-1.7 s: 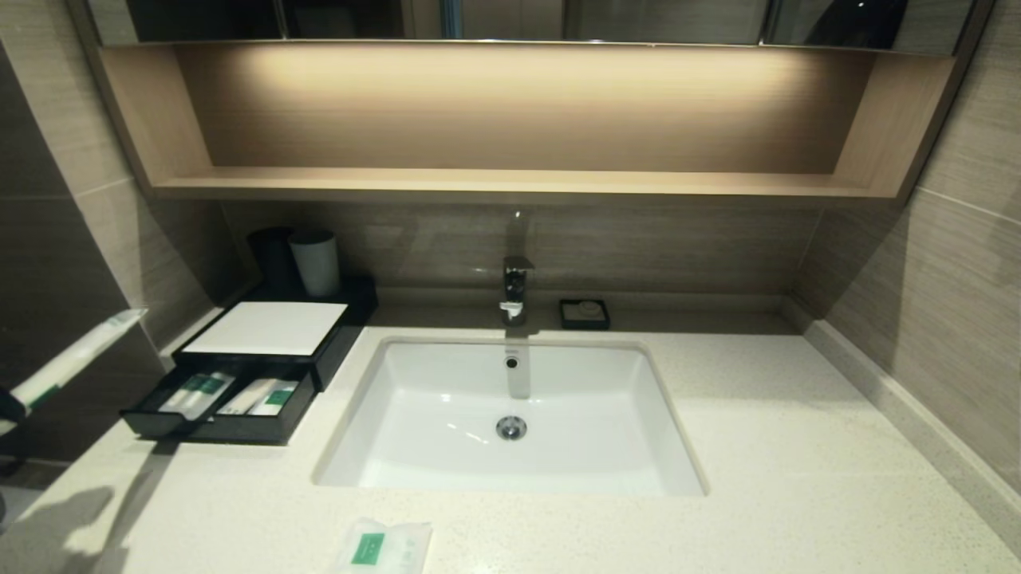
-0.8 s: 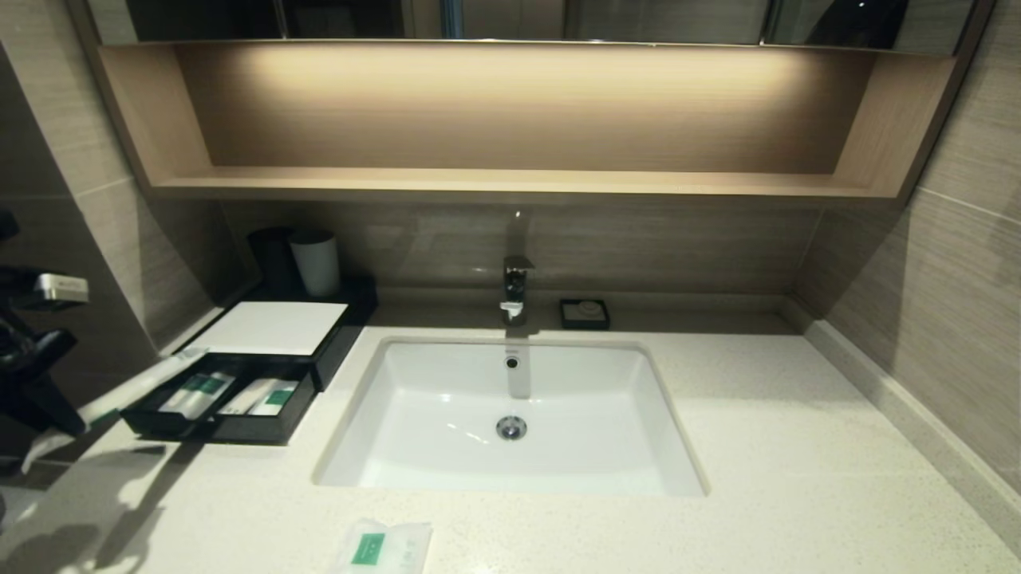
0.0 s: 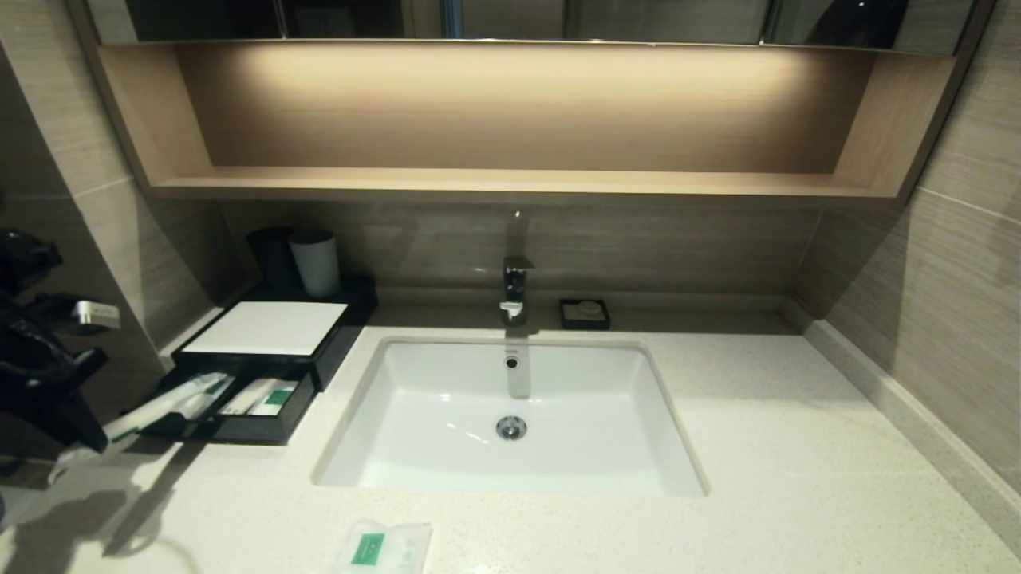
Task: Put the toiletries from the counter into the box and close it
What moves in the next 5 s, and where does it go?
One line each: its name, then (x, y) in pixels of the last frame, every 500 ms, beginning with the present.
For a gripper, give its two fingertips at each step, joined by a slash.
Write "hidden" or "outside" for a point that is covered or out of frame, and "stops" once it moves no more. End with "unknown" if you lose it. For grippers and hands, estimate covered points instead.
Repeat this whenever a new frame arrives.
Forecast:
long white toiletry packet: (139, 419) (152, 418) (162, 415) (173, 413) (180, 408) (191, 405) (200, 402) (209, 397) stops
robot's left gripper: (93, 453)/(97, 452) (106, 454)/(110, 453) (122, 446)/(125, 445) (141, 442)/(144, 441) (156, 433)/(160, 432) (170, 428)/(173, 428) (182, 422)/(185, 422) (196, 416)/(199, 415) (210, 407)/(213, 407) (215, 399)/(218, 399) (218, 395)/(221, 395)

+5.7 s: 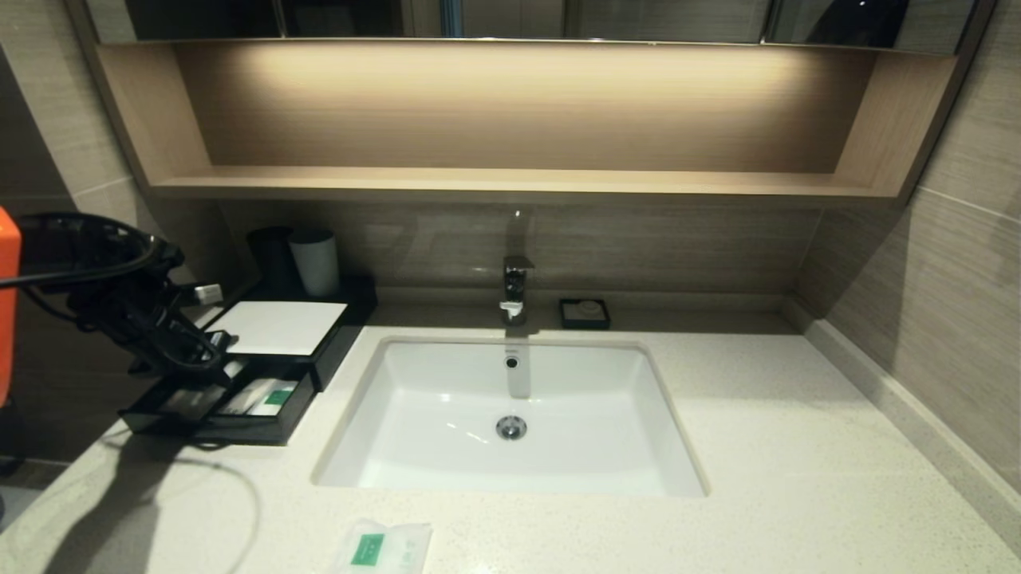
robot's left gripper: (222, 387)/(225, 387) (221, 384)/(224, 384) (217, 386)/(220, 386) (216, 387)/(218, 387) (208, 387)/(221, 386) (191, 386)/(237, 382) (178, 377)/(239, 372) (175, 362)/(214, 359) (162, 359)/(164, 359) (185, 421)/(187, 421) (239, 493)/(241, 493)

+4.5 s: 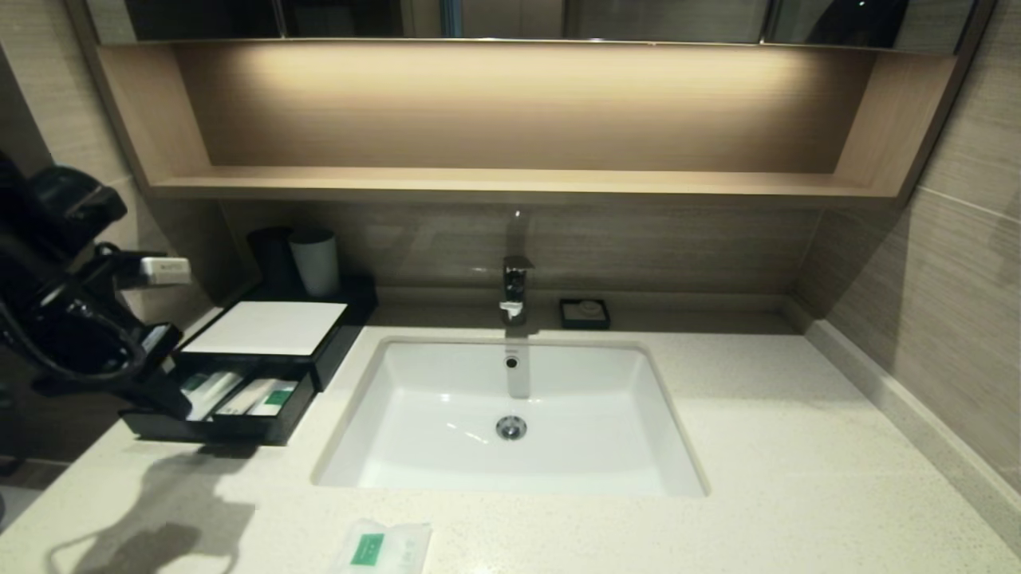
robot's left gripper: (182, 414)/(184, 414) (235, 492)/(237, 492) (274, 506)/(276, 507) (321, 499)/(324, 500) (355, 507)/(357, 508) (378, 510)/(381, 510) (384, 501)/(387, 501) (396, 495)/(398, 494) (402, 491)/(405, 490) (403, 497)/(405, 496) (409, 498)/(411, 497)

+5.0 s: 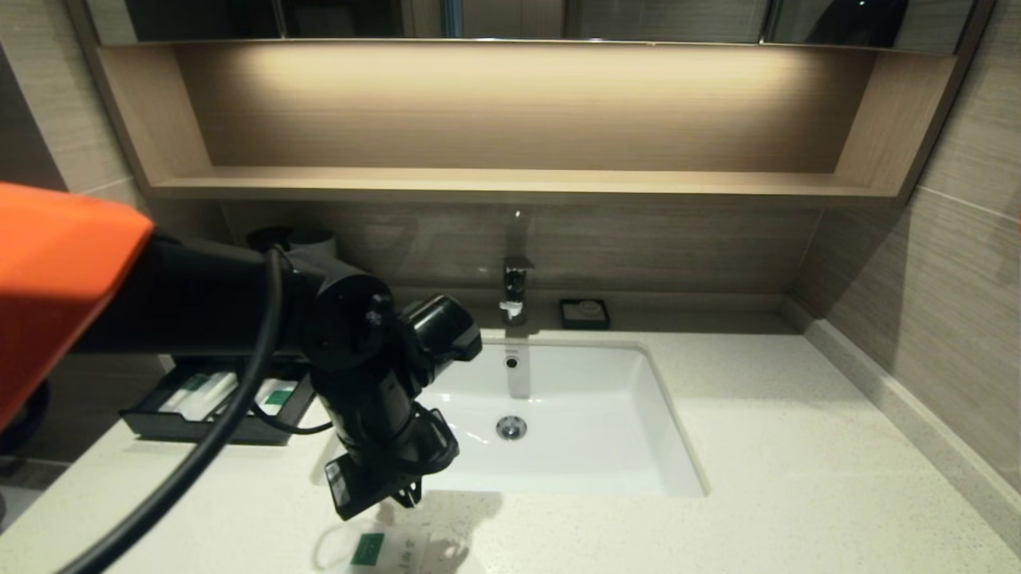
square white sachet with green label: (383, 552) (383, 552) (383, 552) (383, 552) (383, 552) (383, 552) (383, 552) (383, 552) (383, 552) (388, 548) (401, 535)
robot's left gripper: (409, 498)/(411, 497) (408, 509)/(410, 508) (400, 517)/(412, 510) (375, 527)/(436, 490) (364, 530)/(441, 477) (359, 532)/(441, 474) (357, 541)/(441, 483) (356, 545)/(441, 489) (358, 544)/(442, 490) (364, 541)/(437, 494) (400, 518)/(406, 515)

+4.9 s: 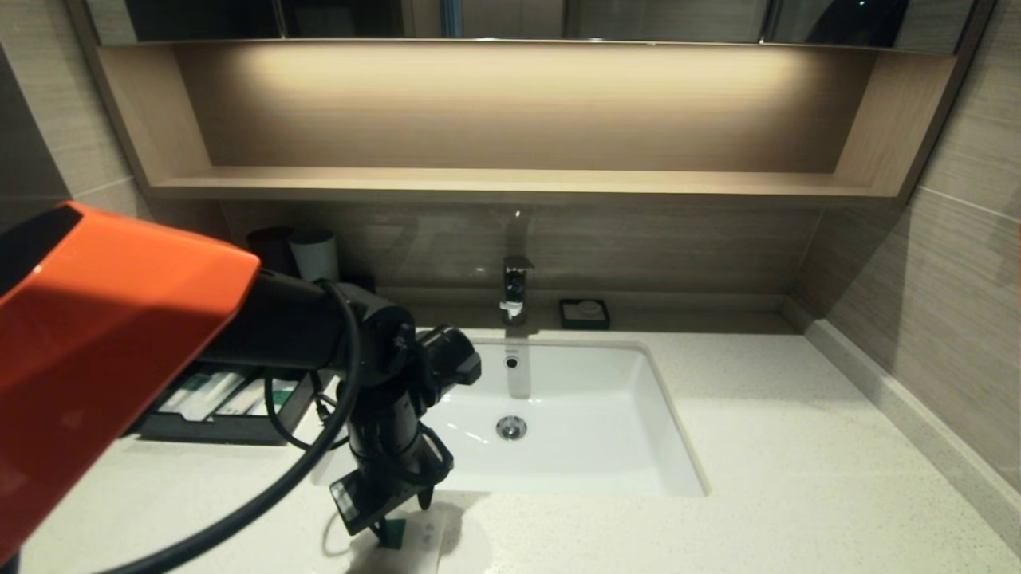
square white sachet with green label: (400, 541) (401, 521) (402, 502) (383, 464) (327, 389) (300, 362) (284, 362) (270, 367) (256, 378) (242, 388) (227, 393)
robot's left gripper: (384, 528)/(421, 505) (402, 517)/(404, 516) (403, 509)/(405, 508) (382, 443)/(384, 442) (323, 380)/(325, 378) (293, 352)/(295, 350) (271, 350)/(273, 349) (266, 355)/(268, 353) (257, 362)/(258, 361) (235, 378)/(237, 376) (224, 378)/(226, 378)

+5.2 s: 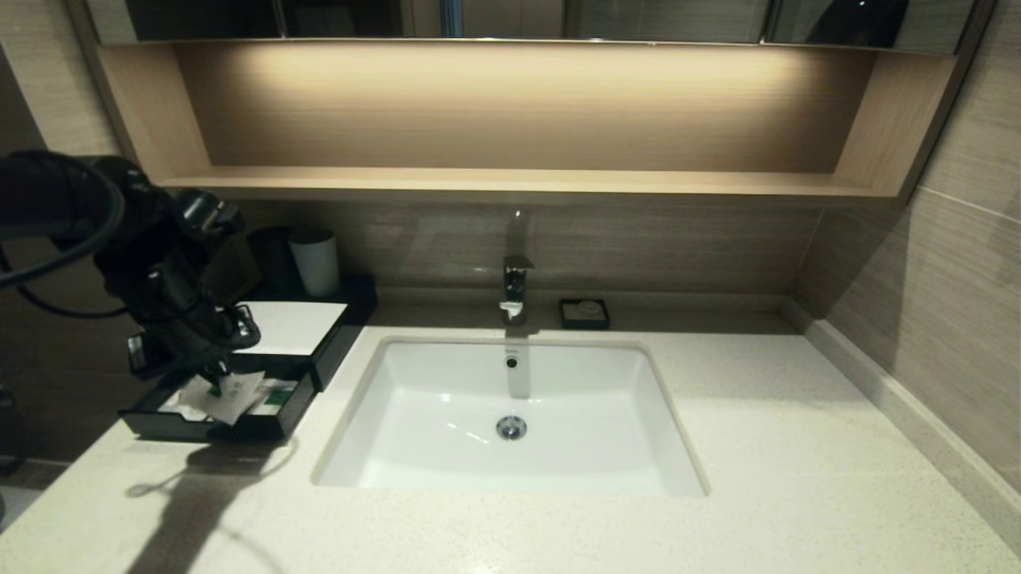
square white sachet with green label: (222, 395) (229, 394) (238, 397) (240, 397) (244, 397) (247, 399) (251, 400) (254, 400) (257, 400) stops
robot's left gripper: (220, 380)/(223, 380) (231, 375)/(233, 375) (238, 378)/(240, 378) (240, 379)/(243, 379) (246, 377)/(248, 377) (248, 381)/(250, 381) (249, 390)/(251, 390) (253, 390)/(255, 390) (254, 391)/(256, 391) stops

